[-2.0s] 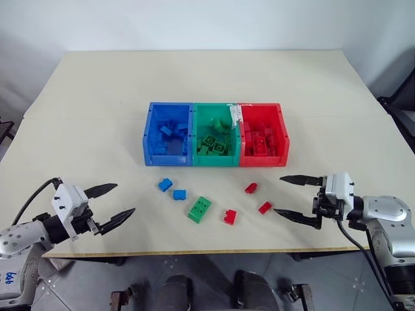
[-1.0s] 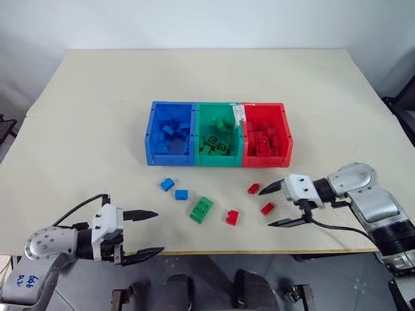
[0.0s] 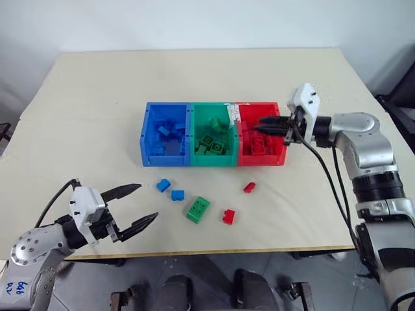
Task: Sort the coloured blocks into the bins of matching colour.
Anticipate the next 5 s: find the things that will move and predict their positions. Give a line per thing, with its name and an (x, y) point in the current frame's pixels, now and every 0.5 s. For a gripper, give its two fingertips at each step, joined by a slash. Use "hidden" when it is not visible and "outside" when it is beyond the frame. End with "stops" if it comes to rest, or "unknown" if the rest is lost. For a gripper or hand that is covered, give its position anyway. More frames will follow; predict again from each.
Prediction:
narrow red block: (249, 187) (252, 189) (251, 187) (251, 187) (250, 187) (259, 179) (273, 144) (274, 135) (274, 133) (272, 132) (271, 132)
square red block: (228, 216) (230, 218) (230, 216) (230, 216) (230, 216) (229, 216) (229, 216) (231, 217) (232, 217) (233, 217) (253, 165)
left gripper: (142, 185)/(159, 213) (142, 172)/(160, 200) (179, 185)/(187, 216) (163, 186)/(174, 216) (152, 192)/(165, 222) (154, 182)/(168, 211) (161, 170)/(177, 200) (161, 175)/(174, 205) (157, 186)/(168, 217) (153, 197)/(162, 229) (155, 185)/(168, 215)
right gripper: (259, 120)/(254, 128) (263, 104)/(249, 128) (310, 185)/(305, 214) (267, 179)/(270, 209) (243, 181)/(247, 201) (257, 176)/(255, 183) (275, 137)/(268, 151) (270, 146)/(263, 169) (251, 180)/(248, 208) (233, 207)/(231, 236) (256, 159)/(249, 178)

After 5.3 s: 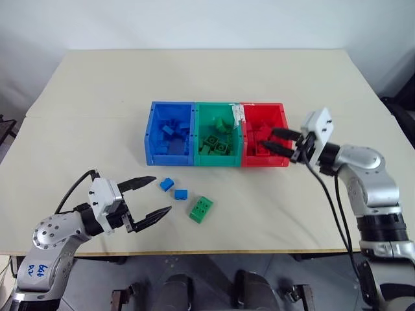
square red block: (265, 133) (264, 128) (256, 135) (258, 135) (260, 135) (262, 135) (263, 135) (260, 135) stops
large green block: (201, 210) (200, 210) (199, 209) (201, 209) (203, 209) (210, 167) (217, 128) (220, 138) (222, 143) stops
left gripper: (156, 178)/(172, 207) (142, 183)/(158, 209) (126, 191)/(141, 216) (190, 196)/(203, 224) (202, 198)/(215, 222) (205, 160)/(218, 178) (201, 126)/(212, 140) (161, 150)/(177, 172) (139, 168)/(155, 194) (162, 175)/(170, 203) (184, 182)/(185, 200)
right gripper: (270, 131)/(260, 143) (277, 148)/(270, 168) (276, 181)/(276, 214) (277, 190)/(275, 223) (276, 190)/(272, 224) (290, 171)/(276, 200) (305, 151)/(282, 174) (275, 165)/(262, 194) (259, 175)/(253, 207) (264, 182)/(259, 214) (270, 183)/(262, 215)

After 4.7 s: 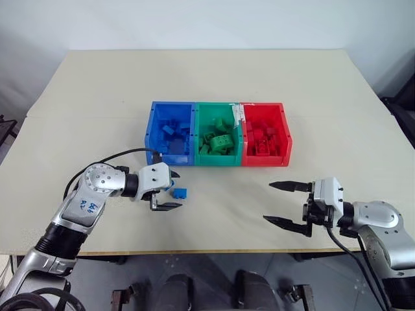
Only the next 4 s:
small blue block: (180, 193) (181, 191) (165, 126) (174, 137) (176, 139) (178, 139) (178, 139) (181, 139) (177, 139)
small blue block: (167, 184) hidden (168, 185) (166, 186) (167, 186) (168, 186) (168, 185) (169, 142) (176, 128)
left gripper: (180, 176)/(183, 205) (186, 187)/(187, 197) (163, 121)/(173, 130) (165, 108)/(188, 126) (126, 154)/(147, 174) (138, 170)/(157, 192) (167, 179)/(179, 189) (168, 137)/(178, 146) (175, 119)/(189, 129)
right gripper: (268, 185)/(263, 216) (270, 183)/(262, 214) (276, 164)/(261, 191) (278, 150)/(261, 177) (262, 163)/(254, 195) (257, 174)/(254, 206) (267, 175)/(260, 206) (274, 167)/(262, 197) (292, 146)/(269, 170)

